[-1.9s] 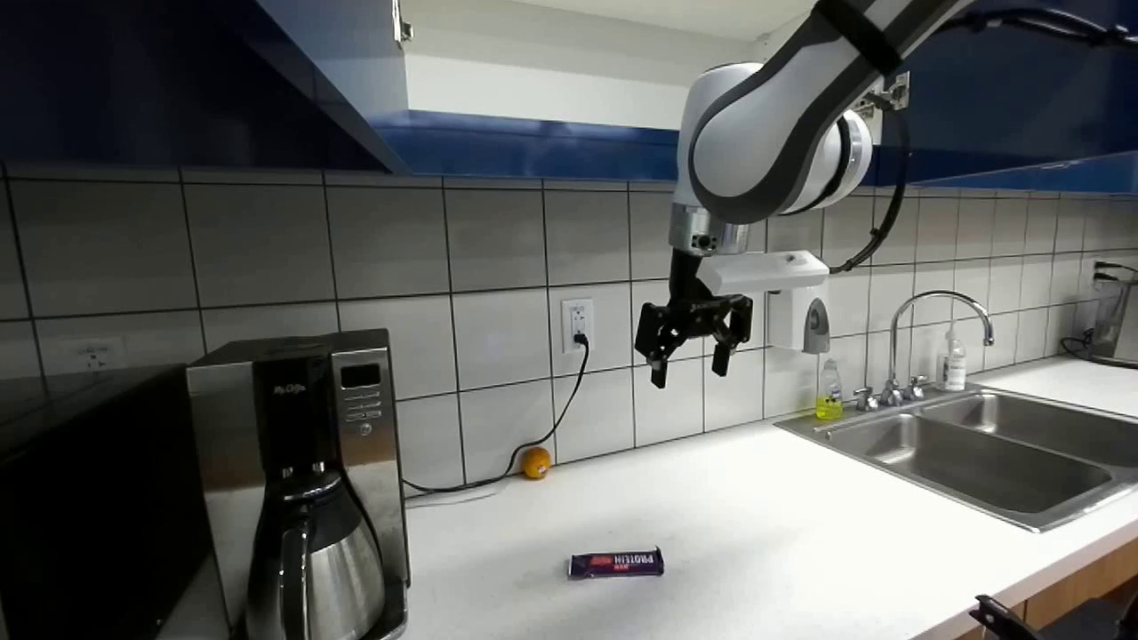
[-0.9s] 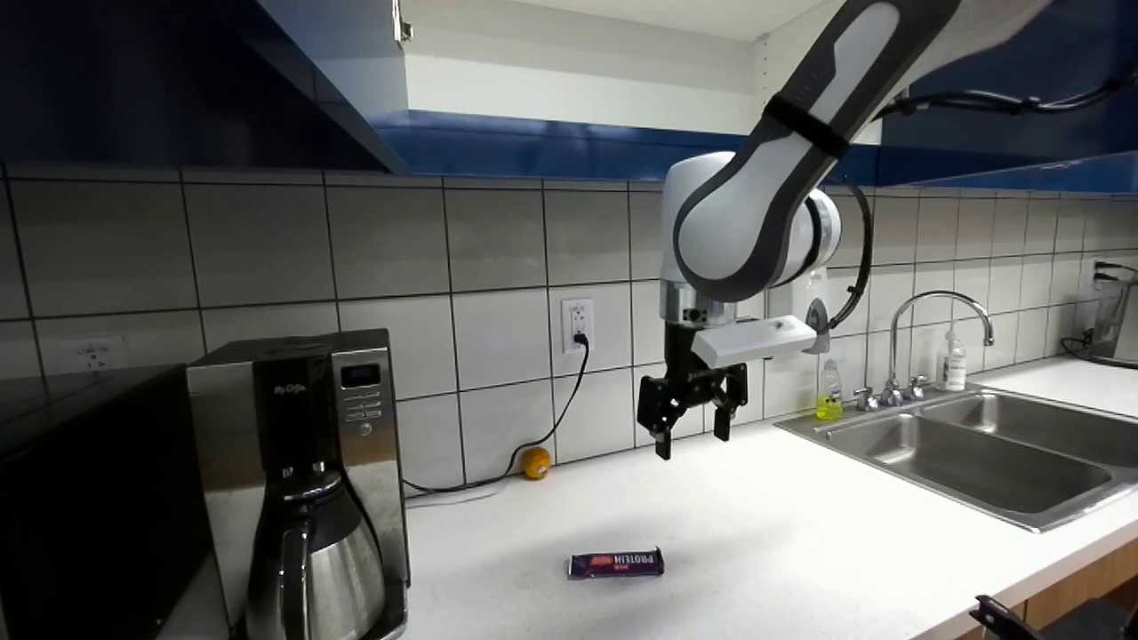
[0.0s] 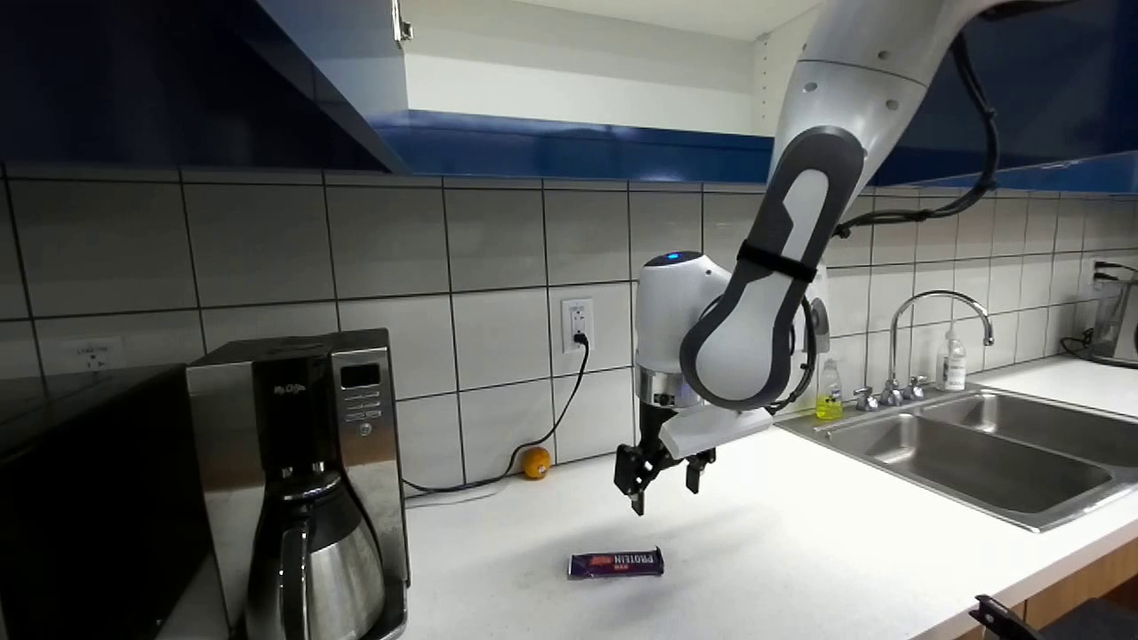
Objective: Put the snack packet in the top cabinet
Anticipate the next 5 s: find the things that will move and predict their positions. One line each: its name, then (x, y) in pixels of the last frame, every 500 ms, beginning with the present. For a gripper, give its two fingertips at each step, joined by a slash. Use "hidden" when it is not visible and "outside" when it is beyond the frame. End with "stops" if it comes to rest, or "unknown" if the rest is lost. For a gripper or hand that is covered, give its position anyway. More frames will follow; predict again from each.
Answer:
gripper: (688, 488)/(640, 510) (659, 511)/(611, 533) (648, 523)/(599, 544) (649, 525)/(601, 547) (655, 536)/(612, 565) (652, 521)/(617, 553) (641, 526)/(616, 561) (640, 531)/(628, 569) (640, 530)/(638, 570) (638, 522)/(640, 560) (646, 519)/(651, 555)

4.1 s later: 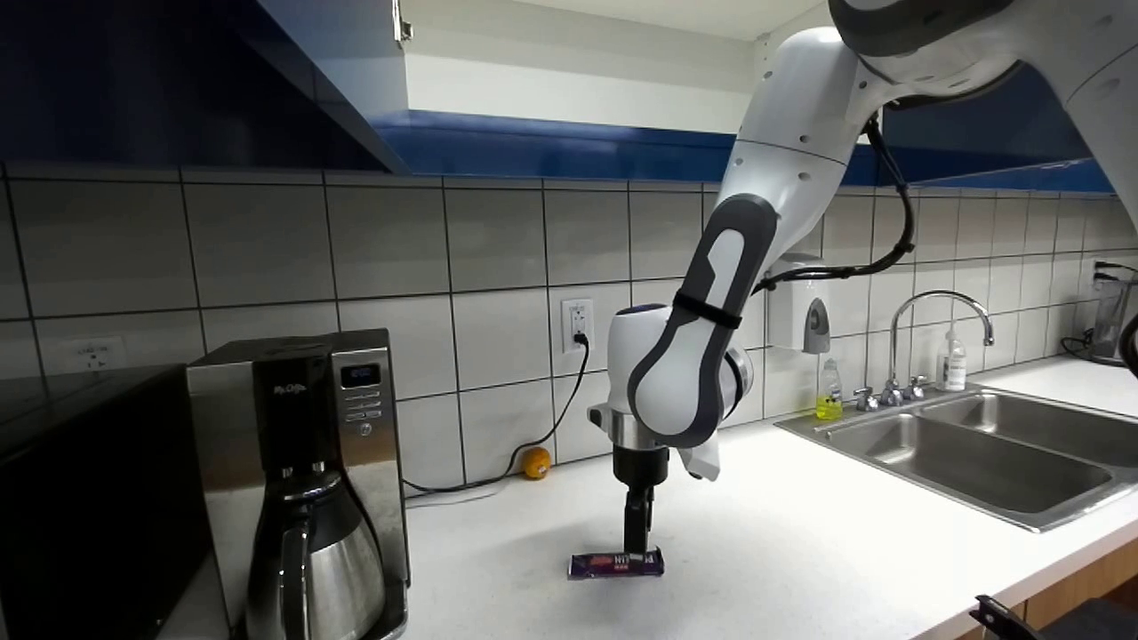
purple protein bar packet: (615, 564) (615, 564) (615, 564) (615, 564) (615, 564) (615, 564) (615, 564) (614, 564) (614, 564) (604, 548) (604, 530)
gripper: (640, 529)/(638, 569) (638, 521)/(641, 559) (646, 519)/(652, 555) (640, 529)/(647, 566) (631, 536)/(639, 573) (626, 541)/(634, 579) (624, 547)/(631, 579) (626, 559)/(629, 575) (626, 559)/(629, 575) (612, 544)/(615, 560) (616, 524)/(616, 541)

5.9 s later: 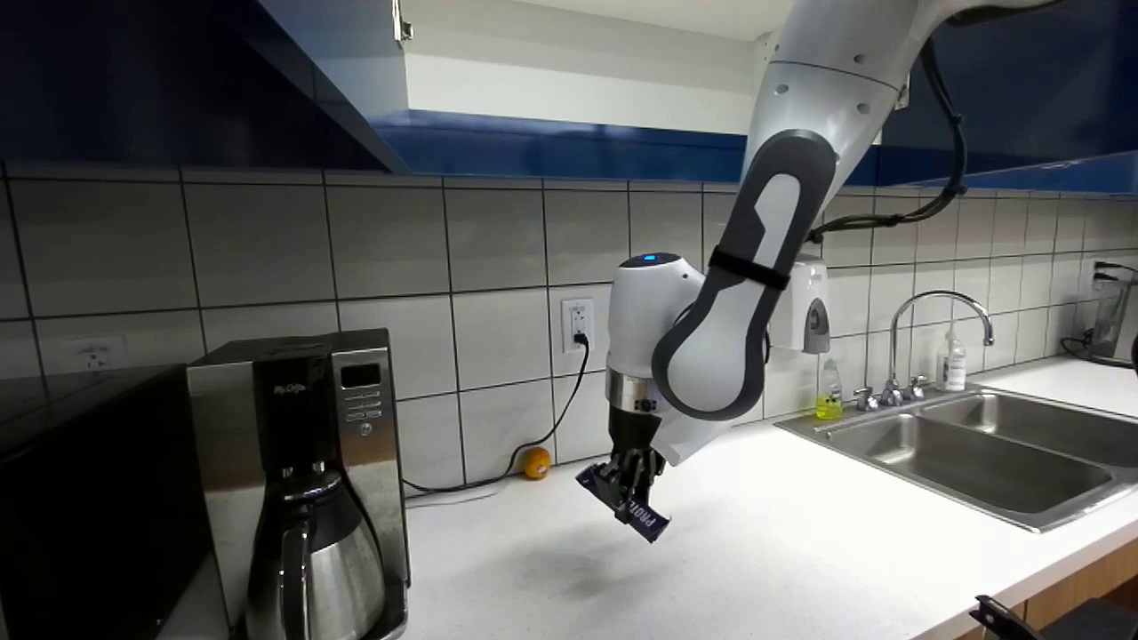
purple protein bar packet: (622, 503) (654, 469) (676, 437) (684, 391) (682, 345) (680, 305) (688, 263) (691, 210) (692, 163) (688, 120) (690, 96)
gripper: (637, 504)/(622, 518) (668, 472)/(648, 484) (692, 445)/(671, 456) (697, 392)/(675, 402) (695, 351)/(672, 361) (694, 310)/(670, 320) (702, 270)/(675, 278) (705, 214)/(677, 221) (709, 170)/(680, 176) (703, 126)/(674, 130) (704, 97)/(675, 99)

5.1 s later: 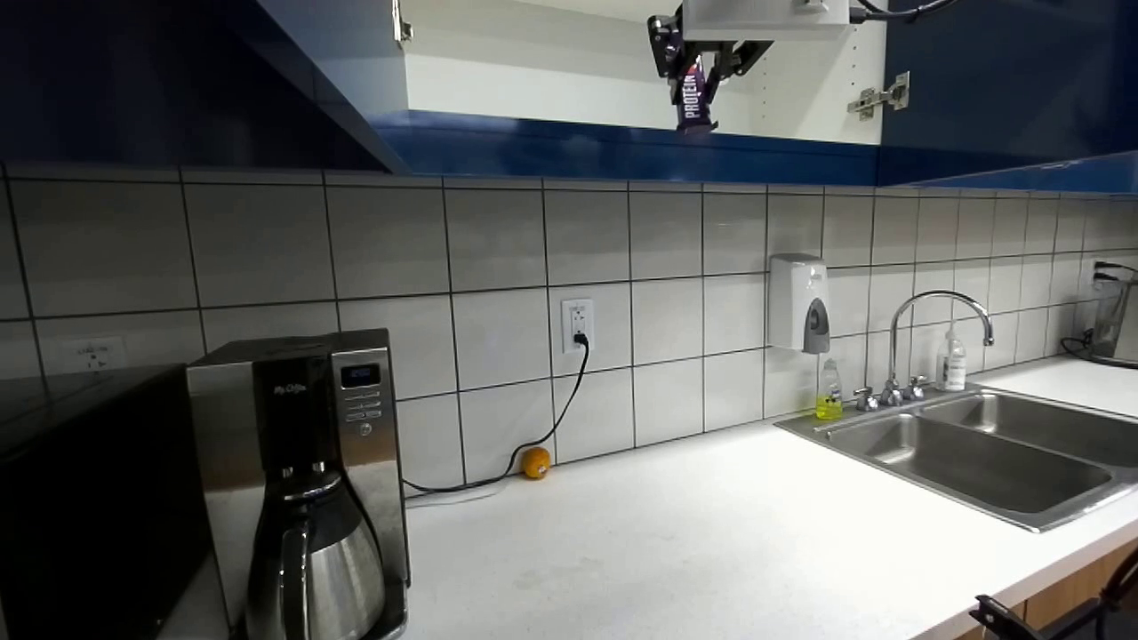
purple protein bar packet: (690, 92) (677, 88) (665, 84) (652, 86) (643, 104) (640, 120) stops
gripper: (704, 95)/(675, 97) (691, 88)/(664, 90) (674, 87)/(648, 88) (662, 95)/(637, 96) (653, 108)/(628, 109) (651, 126)/(617, 128) (662, 111)/(607, 113) (673, 82)/(615, 84) (688, 93)/(626, 97) (717, 170)/(654, 176) (741, 263)/(677, 268)

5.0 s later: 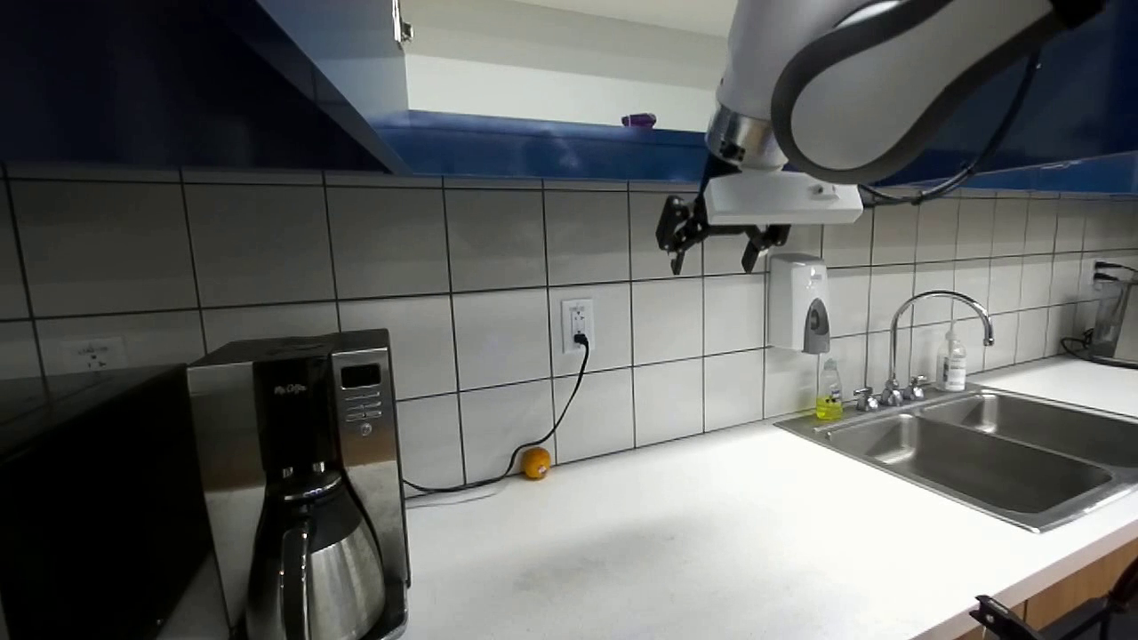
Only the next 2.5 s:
gripper: (741, 263)/(677, 268) (729, 337)/(673, 347) (735, 395)/(682, 408) (742, 435)/(690, 451) (751, 453)/(700, 474) (750, 452)/(700, 473)

